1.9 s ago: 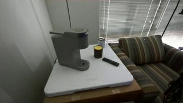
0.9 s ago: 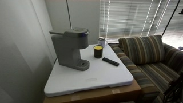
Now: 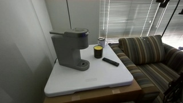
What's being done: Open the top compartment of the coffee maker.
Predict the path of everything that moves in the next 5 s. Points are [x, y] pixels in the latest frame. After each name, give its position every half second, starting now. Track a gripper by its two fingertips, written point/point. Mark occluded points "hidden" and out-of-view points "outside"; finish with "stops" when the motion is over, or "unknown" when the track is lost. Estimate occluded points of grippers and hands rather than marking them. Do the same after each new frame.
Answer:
gripper: [161, 7]/[160, 2] [142, 18]/[133, 13] [132, 27]/[121, 23] [127, 30]/[116, 27] [111, 35]/[105, 33] [100, 34]/[100, 34] [93, 31]/[93, 31] [94, 34]/[94, 34] [91, 36]/[91, 36] [90, 39]/[90, 39] [89, 39]/[89, 39]

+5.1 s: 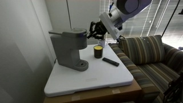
gray coffee maker lid: [75, 33] [74, 30] [74, 29] [74, 29] [74, 29] [73, 28] [73, 26] stops
gripper: [89, 39]/[88, 39] [87, 34]/[87, 34] [86, 27]/[86, 27] [85, 24]/[85, 24] [85, 25]/[85, 25] [84, 24]/[84, 24] [81, 19]/[81, 19] [77, 13]/[77, 13] [76, 10]/[75, 10] stops

